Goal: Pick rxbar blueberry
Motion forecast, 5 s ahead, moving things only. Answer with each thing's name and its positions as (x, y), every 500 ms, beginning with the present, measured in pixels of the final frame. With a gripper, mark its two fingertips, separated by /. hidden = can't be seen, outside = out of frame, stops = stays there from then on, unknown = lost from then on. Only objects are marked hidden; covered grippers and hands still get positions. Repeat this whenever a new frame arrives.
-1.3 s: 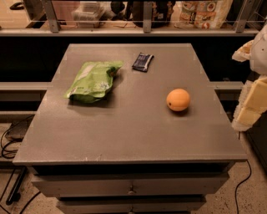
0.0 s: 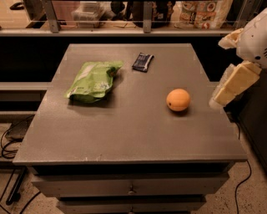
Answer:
robot gripper: (214, 105)/(220, 43) (193, 94)/(206, 40) (178, 85)/(195, 40) (165, 78)/(185, 40) (156, 76)/(177, 43) (149, 77)/(171, 48) (143, 76)/(164, 49) (136, 74)/(157, 49) (132, 74)/(151, 51) (131, 70)/(143, 54) (131, 64)/(137, 55)

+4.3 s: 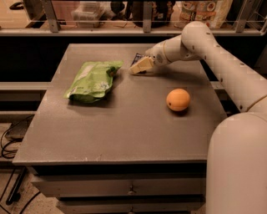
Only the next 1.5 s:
dark blue RXBAR snack bar: (140, 64) (139, 62) (136, 61) (135, 52)
robot gripper: (131, 72)/(145, 53) (131, 66)/(139, 54) (131, 61)/(135, 54) (131, 53)/(135, 45)

